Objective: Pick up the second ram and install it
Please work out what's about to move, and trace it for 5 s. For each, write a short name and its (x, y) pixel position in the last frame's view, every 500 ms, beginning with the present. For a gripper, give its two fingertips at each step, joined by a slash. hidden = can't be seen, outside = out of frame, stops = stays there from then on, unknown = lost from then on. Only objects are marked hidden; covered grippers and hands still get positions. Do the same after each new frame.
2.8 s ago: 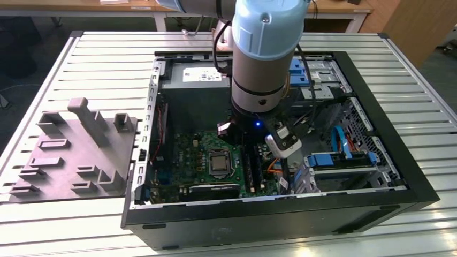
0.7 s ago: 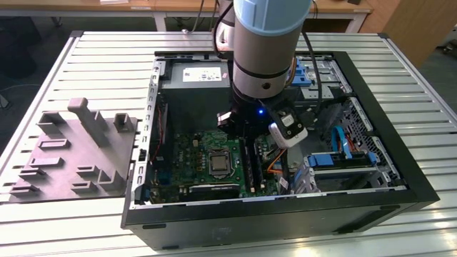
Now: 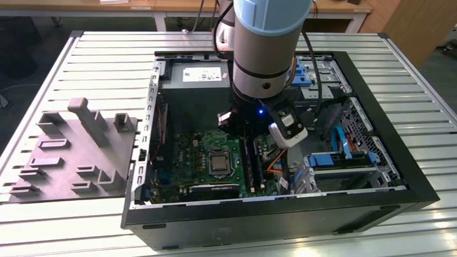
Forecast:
gripper: (254, 152)/(254, 152) (254, 152)/(254, 152) (254, 152)/(254, 152) (254, 151)/(254, 151) (254, 148)/(254, 148) (253, 145)/(253, 145) (253, 142)/(253, 142) stops

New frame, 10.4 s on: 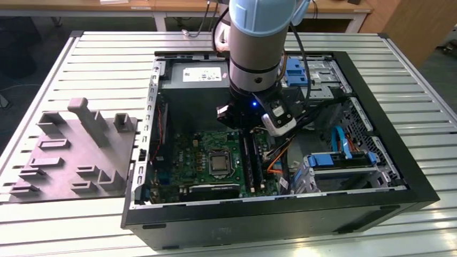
gripper: (251, 144)/(251, 144) (251, 144)/(251, 144) (251, 143)/(251, 143) (252, 140)/(251, 140) (252, 139)/(251, 139) (252, 141)/(252, 141) (253, 146)/(253, 146) (253, 151)/(253, 151) (254, 157)/(254, 157) (255, 163)/(255, 163) (256, 168)/(256, 168)

